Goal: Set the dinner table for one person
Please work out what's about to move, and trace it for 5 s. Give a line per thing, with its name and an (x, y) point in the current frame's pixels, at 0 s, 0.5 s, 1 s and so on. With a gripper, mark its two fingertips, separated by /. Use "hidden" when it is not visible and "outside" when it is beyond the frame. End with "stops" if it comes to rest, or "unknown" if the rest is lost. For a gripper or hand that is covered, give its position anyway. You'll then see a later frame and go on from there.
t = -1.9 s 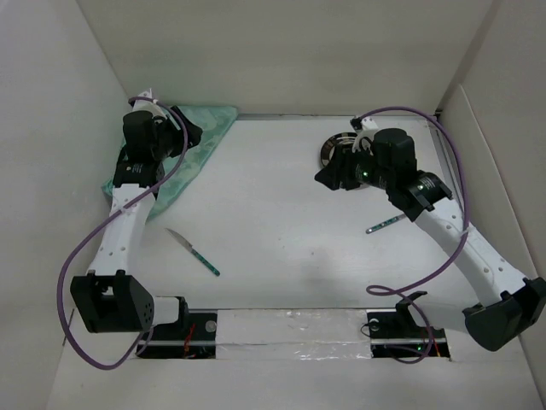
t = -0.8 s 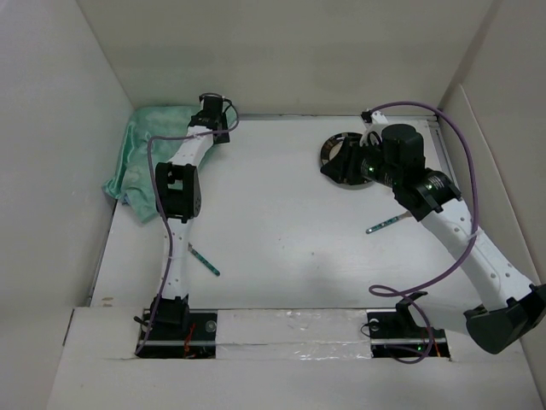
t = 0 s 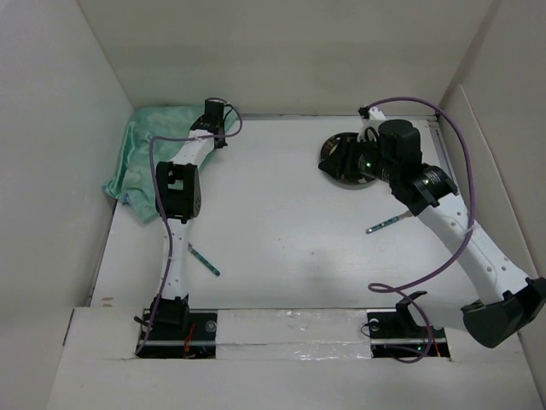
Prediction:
green cloth placemat: (165, 154) (215, 174) (220, 186) (220, 187) (220, 187) (220, 187) (220, 187) (220, 187) (220, 187) (220, 187) (225, 171)
robot's left gripper: (215, 146)/(217, 146) (268, 189)/(274, 192) (213, 186)/(233, 185) (196, 227)/(210, 217) (188, 267)/(195, 234) (192, 264)/(197, 242) (190, 267)/(194, 248) (188, 262)/(190, 249) (187, 266)/(189, 249) (182, 261)/(183, 258) (156, 182)/(157, 180)
robot's right gripper: (318, 164)/(326, 164) (311, 171)/(323, 172) (313, 193)/(318, 194) (303, 186)/(318, 192) (303, 184)/(317, 190) (310, 182)/(321, 188) (309, 179)/(319, 186) (307, 178)/(316, 184) (307, 178)/(316, 185) (311, 182)/(314, 185) (315, 168)/(315, 168)

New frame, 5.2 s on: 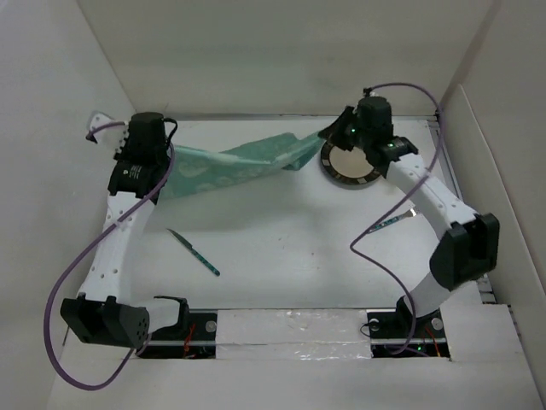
green cloth placemat: (226, 165) (256, 144) (237, 129) (232, 127) (242, 167) (252, 178) (253, 183) stops
dark-rimmed plate: (352, 159) (352, 159) (352, 159) (352, 159) (352, 159) (352, 159) (352, 159) (352, 159) (352, 157) (351, 153) (351, 144)
robot's left gripper: (145, 143)/(146, 140) (133, 98)/(135, 95) (139, 81)/(140, 78) (141, 145)/(142, 142) (164, 201)/(166, 199) (168, 210)/(170, 208) (164, 202)/(171, 195) (257, 183)/(271, 181) (276, 192)/(289, 192) (271, 189)/(284, 190) (263, 191)/(276, 193)
robot's right gripper: (321, 133)/(321, 133) (349, 83)/(349, 83) (316, 69)/(316, 69) (315, 122)/(315, 122) (317, 206)/(317, 206) (325, 221)/(325, 221) (345, 182)/(358, 191) (355, 172)/(362, 187) (350, 174)/(352, 186) (349, 173)/(350, 179) (355, 161)/(355, 161)

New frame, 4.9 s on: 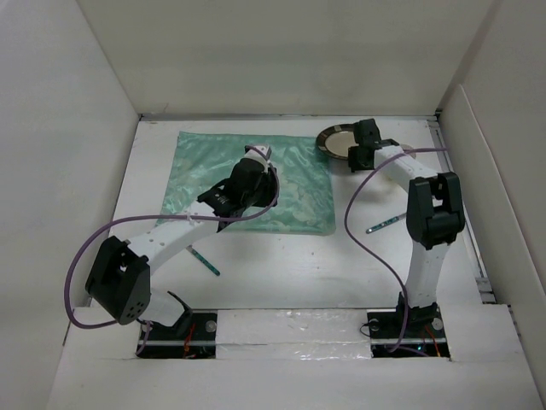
dark-rimmed plate: (348, 143) (361, 145) (289, 139) (237, 181) (240, 183) (243, 185) (243, 185) (243, 185) (246, 186) (250, 187) (254, 187)
robot's left gripper: (264, 191)/(277, 193) (263, 178)/(276, 179) (241, 152)/(255, 151) (222, 152)/(237, 150) (222, 158)/(237, 156) (223, 160)/(238, 159) (228, 161)/(242, 160) (230, 163)/(244, 162) (237, 168)/(251, 167) (242, 176)/(256, 175) (240, 178)/(253, 177)
robot's right gripper: (351, 162)/(351, 162) (369, 156)/(369, 156) (322, 149)/(322, 149) (263, 183)/(263, 183) (264, 185)/(264, 185) (268, 181)/(280, 191) (326, 198)/(337, 205) (322, 215)/(328, 219) (339, 210)/(339, 210) (364, 205)/(364, 205) (332, 195)/(340, 203)

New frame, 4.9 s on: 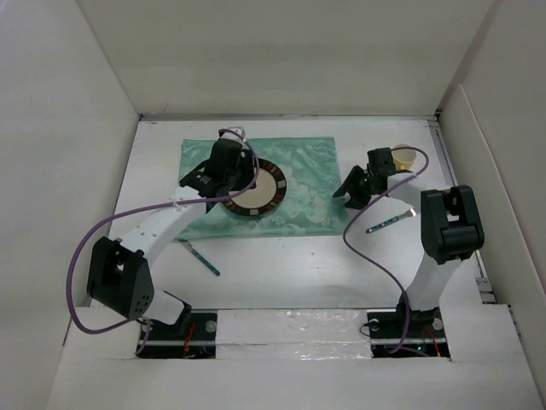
green cloth placemat: (259, 187) (265, 188) (292, 191) stops
dark-rimmed plate: (253, 187) (259, 187) (286, 190) stops
green-handled fork: (396, 219) (396, 219) (398, 220) (398, 220) (398, 220) (399, 219) (364, 174) (270, 177) (240, 193) (238, 199) (238, 201)
robot's left gripper: (240, 178)/(254, 178) (233, 173)/(246, 172) (234, 187)/(247, 186) (228, 189)/(242, 188) (236, 190)/(250, 189) (237, 194)/(250, 194) (236, 185)/(249, 185) (228, 135)/(232, 134) (225, 160)/(233, 159) (221, 164)/(230, 163) (215, 149)/(223, 148)
robot's right gripper: (334, 196)/(344, 205) (338, 197)/(338, 197) (366, 201)/(366, 201) (375, 194)/(379, 197) (391, 213)/(397, 221) (395, 219)/(395, 219) (394, 162)/(395, 163) (259, 176)/(260, 176) (240, 199)/(241, 199) stops

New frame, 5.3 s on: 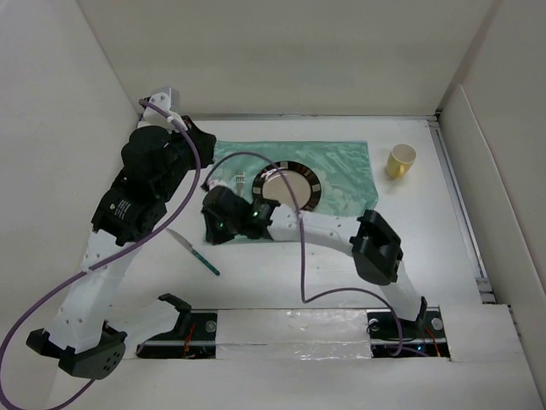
green-handled knife: (193, 252) (193, 252) (192, 252) (213, 217) (302, 172) (332, 186) (333, 193) stops
robot's left gripper: (212, 136)/(215, 135) (209, 136)/(220, 134) (201, 136)/(212, 134) (197, 119)/(212, 117) (245, 132)/(259, 132) (261, 159)/(273, 159) (259, 166)/(271, 166) (260, 168)/(272, 167) (259, 174)/(271, 174) (256, 177)/(268, 177) (255, 178)/(267, 179)
robot's right gripper: (208, 238)/(210, 237) (197, 260)/(209, 253) (203, 265)/(205, 263) (219, 232)/(219, 231) (322, 190)/(322, 190) (334, 199)/(334, 199) (333, 209)/(336, 209) (363, 205)/(363, 205) (382, 223)/(389, 230) (387, 234)/(387, 234) (391, 217)/(395, 220)

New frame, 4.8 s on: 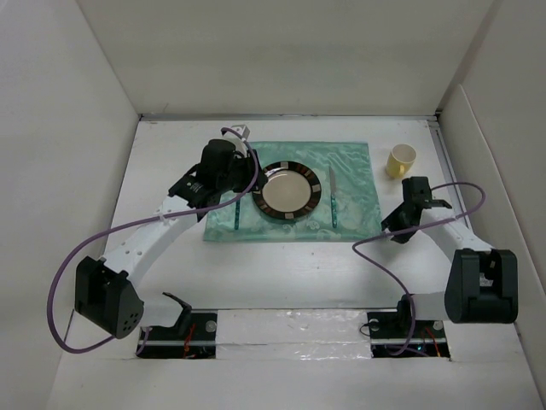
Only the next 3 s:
yellow mug: (401, 161) (401, 161) (400, 161) (377, 129) (356, 136) (355, 146) (355, 149)
robot's left gripper: (256, 178)/(267, 178) (259, 180)/(262, 180) (247, 180)/(257, 180) (245, 179)/(258, 180) (246, 175)/(260, 176) stops
robot's right gripper: (385, 230)/(392, 237) (414, 163)/(417, 167) (413, 161)/(420, 168) (407, 139)/(407, 139) (367, 135)/(367, 135) (367, 145)/(367, 145) (361, 141)/(370, 145)

